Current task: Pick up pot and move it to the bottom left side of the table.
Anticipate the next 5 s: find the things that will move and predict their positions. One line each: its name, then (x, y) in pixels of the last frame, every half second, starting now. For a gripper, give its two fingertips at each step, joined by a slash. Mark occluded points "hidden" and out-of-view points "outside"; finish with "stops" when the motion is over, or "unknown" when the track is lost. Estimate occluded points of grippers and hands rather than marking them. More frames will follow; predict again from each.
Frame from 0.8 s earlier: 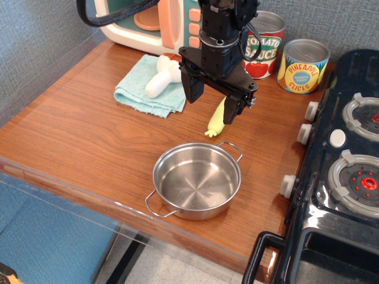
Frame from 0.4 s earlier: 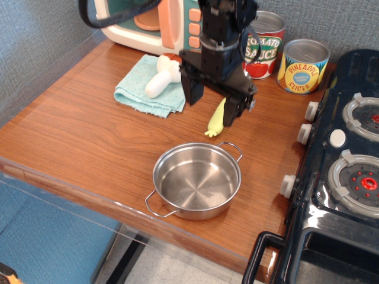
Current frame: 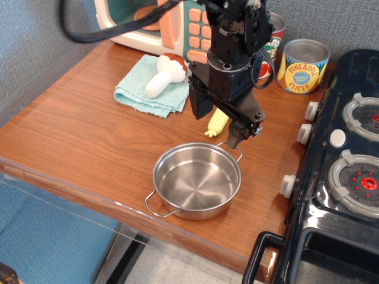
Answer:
silver pot with two handles: (197, 180) (197, 180) (197, 180) (197, 180) (180, 148) (158, 108) (126, 108) (90, 119) (67, 128) (66, 131) (70, 129)
black robot gripper: (199, 118)/(232, 147) (219, 142)/(251, 182) (219, 172)/(250, 215) (216, 194)/(242, 225) (203, 167)/(220, 186) (187, 129)/(195, 136) (157, 124)/(163, 129) (122, 128)/(130, 132) (97, 132)/(108, 136) (96, 127)/(119, 132) (114, 96)/(155, 109)

